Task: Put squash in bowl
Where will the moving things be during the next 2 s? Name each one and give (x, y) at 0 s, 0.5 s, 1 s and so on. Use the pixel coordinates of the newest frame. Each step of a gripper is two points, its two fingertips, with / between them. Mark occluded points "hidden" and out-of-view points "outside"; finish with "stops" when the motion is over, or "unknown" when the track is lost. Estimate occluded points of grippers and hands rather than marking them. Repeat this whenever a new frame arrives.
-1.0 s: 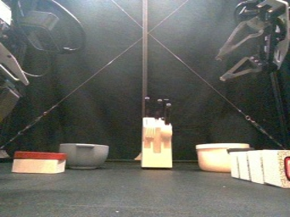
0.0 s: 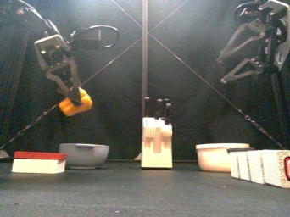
yellow-orange squash: (76, 102) (84, 115) (90, 125) hidden hidden
left gripper: (80, 105)/(73, 100) (90, 117)/(80, 115) (99, 126)/(86, 128) (103, 126)/(91, 131) (106, 126)/(95, 134)
right gripper: (217, 61)/(222, 82) (216, 63)/(221, 83) (215, 65)/(221, 84) (213, 67)/(220, 85) (212, 68)/(219, 86)

